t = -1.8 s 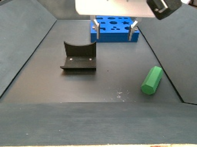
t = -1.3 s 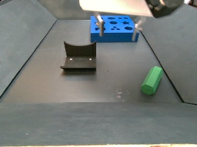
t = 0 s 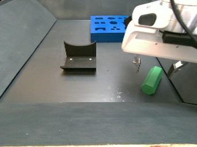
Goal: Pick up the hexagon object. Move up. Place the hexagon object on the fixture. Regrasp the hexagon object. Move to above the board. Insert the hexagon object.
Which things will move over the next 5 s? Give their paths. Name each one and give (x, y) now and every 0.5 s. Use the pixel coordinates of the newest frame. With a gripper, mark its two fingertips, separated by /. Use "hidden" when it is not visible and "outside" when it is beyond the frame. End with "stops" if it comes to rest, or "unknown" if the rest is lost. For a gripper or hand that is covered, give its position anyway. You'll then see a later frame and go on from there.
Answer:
green hexagonal peg: (152, 80) (152, 80) (153, 80) (152, 81) (153, 79) (156, 72) (161, 61) (167, 47) (169, 31) (149, 20) (135, 17)
gripper: (138, 71)/(166, 76) (140, 77)/(166, 82) (147, 79)/(158, 81) (145, 78)/(157, 81) (147, 79)/(158, 81) (149, 69)/(162, 72) (153, 59)/(167, 61) (159, 43)/(174, 46) (156, 29)/(171, 30) (137, 18)/(149, 19) (123, 12)/(135, 14)

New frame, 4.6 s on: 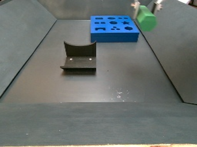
green hexagonal peg: (146, 18) (133, 17) (120, 16) (108, 16) (97, 18) (84, 19) (80, 27) (80, 42) (80, 48) (80, 51) (80, 52)
gripper: (134, 17)/(146, 18) (121, 12)/(132, 13) (111, 14)/(123, 15) (100, 17)/(112, 17) (87, 19)/(100, 18) (77, 19)/(90, 19) (73, 26)/(85, 26) (74, 45)/(85, 45) (74, 53)/(84, 53) (67, 51)/(89, 51) (63, 37)/(88, 36)

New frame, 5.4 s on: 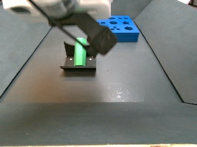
gripper: (62, 24)/(88, 22) (64, 6)/(90, 3) (65, 6)/(90, 3) (65, 7)/(90, 4) (65, 6)/(92, 4) (65, 5)/(92, 3) (64, 4)/(92, 2) (68, 20)/(94, 18) (70, 36)/(94, 34) (71, 47)/(93, 45) (70, 50)/(92, 49)

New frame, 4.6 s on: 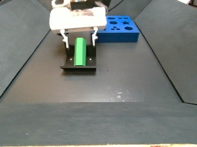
green hexagonal peg: (80, 52) (81, 52) (79, 45) (78, 29) (77, 12) hidden hidden hidden hidden hidden hidden
gripper: (71, 49)/(93, 47) (74, 50)/(88, 49) (74, 41)/(85, 40) (73, 26)/(85, 26) (71, 7)/(85, 7) outside outside outside outside outside outside

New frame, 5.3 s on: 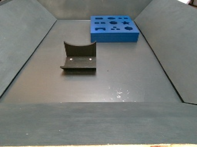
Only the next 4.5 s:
green hexagonal peg: hidden hidden (119, 3) (122, 11) (126, 15) (132, 17) (131, 18) (130, 20) (130, 23) (128, 24)
gripper: outside outside outside (118, 7)/(126, 8) (121, 11)/(129, 12) (128, 14)/(136, 15) (127, 14)/(134, 15) (126, 17)/(134, 18) (126, 20)/(134, 20) (124, 21)/(132, 22)

